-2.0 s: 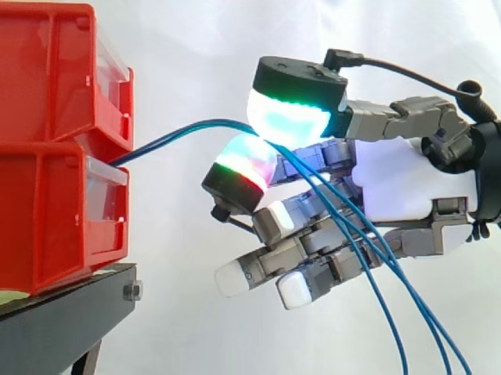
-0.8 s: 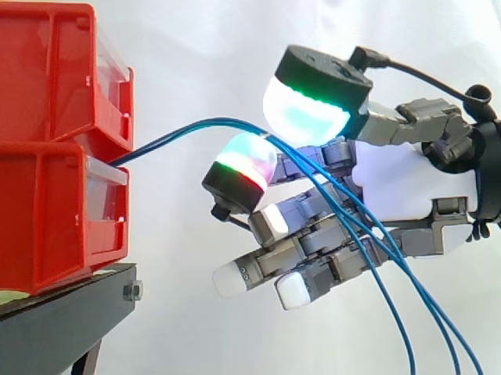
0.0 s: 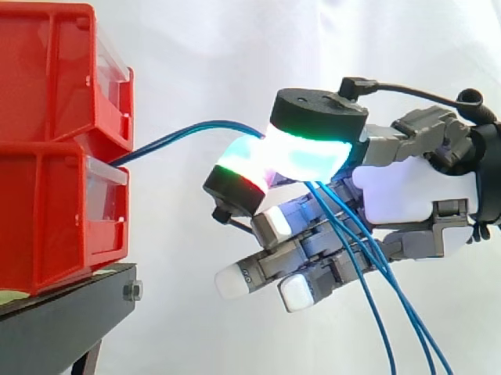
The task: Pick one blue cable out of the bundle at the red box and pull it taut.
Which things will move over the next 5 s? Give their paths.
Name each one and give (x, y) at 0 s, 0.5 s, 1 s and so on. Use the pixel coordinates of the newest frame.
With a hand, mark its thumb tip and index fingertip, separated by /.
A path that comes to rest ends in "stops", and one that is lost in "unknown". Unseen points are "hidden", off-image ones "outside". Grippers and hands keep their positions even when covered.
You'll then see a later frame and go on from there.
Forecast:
blue cable: (302, 177) (310, 177) (308, 177) (307, 177) (308, 176) (310, 175) (313, 173) (311, 171) (309, 169) (315, 166) (319, 165)
blue cable: (315, 178) (325, 178) (322, 178) (320, 178) (321, 177) (325, 176) (328, 174) (325, 173) (322, 171) (333, 167) (335, 166)
blue cable: (311, 187) (319, 188) (318, 188) (316, 187) (317, 187) (319, 185) (322, 184) (320, 182) (318, 180) (326, 177) (330, 177)
five-fingered robot hand: (294, 173)/(260, 142) (290, 147)/(263, 143) (280, 144)/(265, 144) (278, 144)/(266, 144) (278, 142)/(267, 144) (278, 137)/(268, 143) (277, 131)/(268, 142) (286, 151)/(268, 139) (296, 171)/(268, 136) (296, 159)/(268, 134) (279, 127)/(270, 134)

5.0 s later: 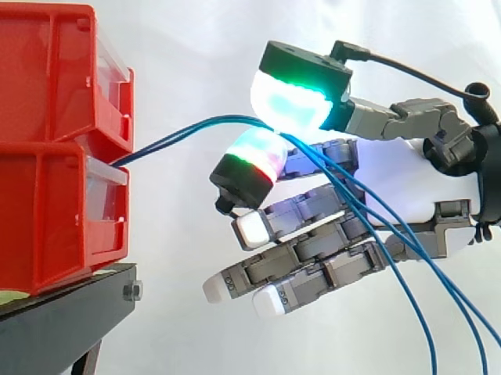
blue cable: (319, 165) (312, 168) (312, 167) (311, 168) (310, 168) (308, 169) (308, 170) (318, 162) (313, 162) (311, 165) (307, 166)
blue cable: (335, 166) (326, 171) (327, 169) (326, 169) (324, 171) (323, 172) (321, 172) (335, 163) (333, 162) (327, 167) (322, 170)
blue cable: (330, 177) (323, 180) (322, 179) (321, 178) (319, 179) (318, 180) (316, 180) (328, 174) (325, 173) (321, 176) (316, 178)
five-fingered robot hand: (279, 127)/(270, 134) (279, 134)/(270, 136) (293, 159)/(269, 133) (294, 161)/(268, 133) (286, 148)/(267, 134) (277, 134)/(265, 135) (279, 136)/(265, 135) (305, 173)/(266, 130) (283, 118)/(264, 127) (277, 127)/(265, 128) (277, 130)/(265, 130)

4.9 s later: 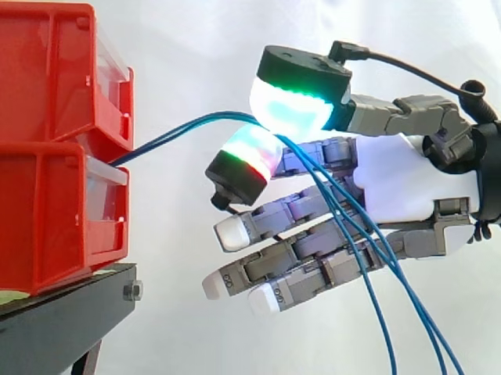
blue cable: (307, 166) (306, 166) (304, 166) (302, 164) (309, 157) (315, 149) (310, 151) (305, 153) (301, 154) (300, 154) (305, 151)
blue cable: (322, 170) (321, 170) (318, 169) (316, 167) (325, 159) (333, 152) (327, 154) (321, 157) (317, 158) (314, 158) (320, 155)
blue cable: (316, 178) (315, 178) (314, 178) (311, 175) (319, 169) (327, 163) (321, 164) (316, 166) (311, 166) (308, 166) (314, 163)
five-fingered robot hand: (277, 130)/(265, 130) (278, 131)/(265, 130) (281, 135)/(265, 129) (286, 142)/(265, 127) (284, 127)/(264, 120) (283, 112)/(263, 113) (280, 114)/(263, 115) (278, 117)/(264, 116) (277, 120)/(264, 117) (279, 123)/(264, 117) (290, 148)/(266, 115)

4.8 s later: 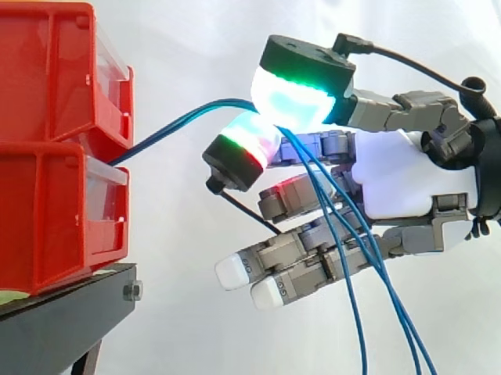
blue cable: (300, 154) (312, 147) (322, 147) (318, 148) (318, 148) (319, 148) (315, 149) (312, 149) (310, 149) (309, 147) (313, 145)
blue cable: (314, 158) (328, 151) (339, 150) (337, 151) (336, 150) (336, 149) (332, 151) (326, 153) (325, 153) (325, 151) (331, 148)
blue cable: (308, 166) (322, 159) (334, 161) (332, 162) (331, 162) (331, 162) (327, 162) (322, 162) (319, 162) (319, 161) (325, 159)
five-fingered robot hand: (279, 123)/(264, 117) (307, 184)/(270, 112) (290, 120)/(268, 112) (283, 109)/(269, 113) (285, 113)/(268, 113) (288, 117)/(267, 112) (284, 115)/(268, 112) (279, 110)/(268, 113) (279, 112)/(268, 113) (290, 134)/(269, 111) (297, 135)/(267, 108)

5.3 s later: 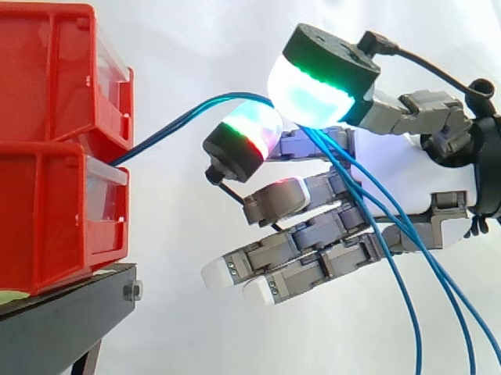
blue cable: (318, 144) (321, 142) (311, 145) (308, 141) (305, 138) (230, 216) (194, 258) (202, 259) stops
blue cable: (337, 148) (341, 146) (325, 151) (324, 148) (323, 145) (324, 140) (325, 141) (326, 147) (316, 148) (306, 148) (300, 148)
blue cable: (331, 159) (335, 157) (320, 159) (317, 155) (315, 152) (328, 147) (333, 145) (328, 146) (320, 149) (312, 151) (308, 152)
five-fingered robot hand: (296, 121)/(265, 105) (279, 98)/(268, 105) (279, 105)/(269, 108) (278, 102)/(268, 104) (277, 98)/(267, 99) (291, 126)/(265, 97) (294, 124)/(263, 98) (282, 88)/(261, 102) (280, 96)/(262, 103) (278, 104)/(263, 104) (278, 108)/(263, 104)

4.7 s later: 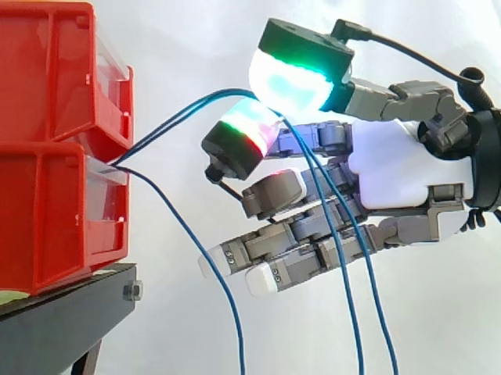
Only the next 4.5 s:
blue cable: (207, 256) (203, 257) (202, 257) (200, 257) (197, 258) (196, 259) (197, 259) (198, 259) (198, 260) (191, 263)
blue cable: (302, 148) (300, 148) (298, 149) (292, 150) (285, 152) (283, 153) (286, 156) (252, 209) (213, 252) (201, 255)
blue cable: (309, 152) (307, 152) (305, 154) (300, 156) (296, 158) (292, 159) (292, 161) (259, 212) (220, 252) (207, 255)
five-fingered robot hand: (277, 107)/(263, 104) (279, 109)/(263, 104) (288, 125)/(263, 104) (292, 137)/(263, 105) (287, 140)/(264, 106) (287, 143)/(265, 107) (290, 146)/(265, 106) (297, 143)/(261, 103) (286, 117)/(250, 115) (295, 165)/(261, 184)

